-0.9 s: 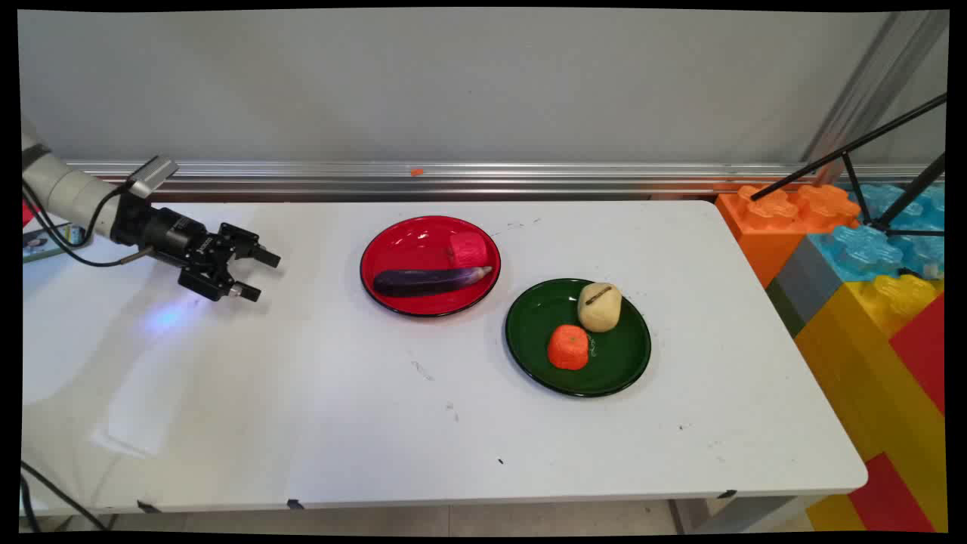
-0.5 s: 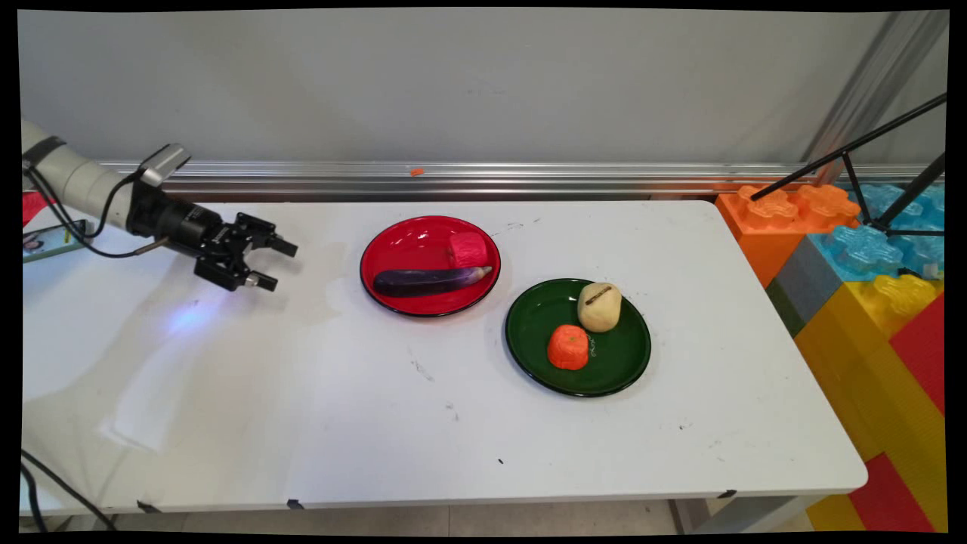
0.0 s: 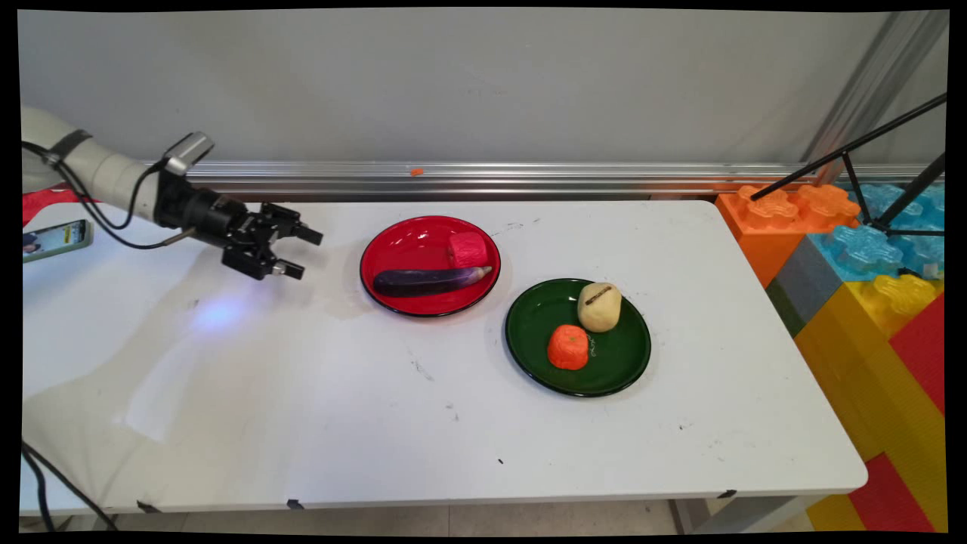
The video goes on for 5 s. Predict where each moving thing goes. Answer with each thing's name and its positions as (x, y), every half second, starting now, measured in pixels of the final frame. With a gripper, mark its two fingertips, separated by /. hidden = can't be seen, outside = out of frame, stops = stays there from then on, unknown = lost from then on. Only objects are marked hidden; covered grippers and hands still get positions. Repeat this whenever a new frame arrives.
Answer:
black robot gripper: (322, 239)/(302, 274) (353, 233)/(336, 268) (388, 234)/(375, 270) (408, 244)/(390, 283) (420, 251)/(404, 290) (426, 255)/(412, 294) (431, 263)/(419, 293) (433, 268)/(424, 289) (434, 264)/(427, 284) (430, 263)/(424, 283) (411, 277)/(403, 298)

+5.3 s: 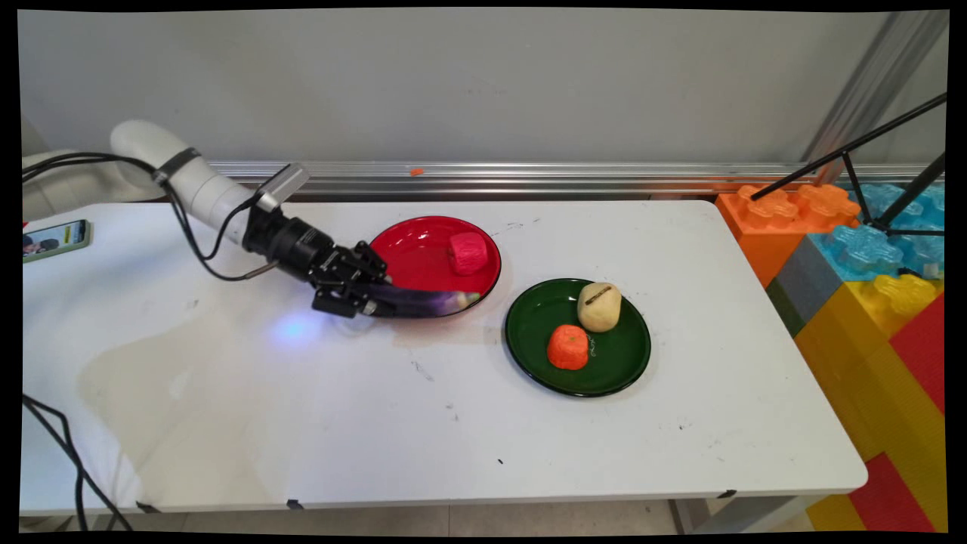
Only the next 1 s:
purple eggplant: (414, 302) (405, 327) (396, 352)
black robot gripper: (396, 289)/(387, 313) (387, 313)/(378, 336) (379, 337)/(368, 360)

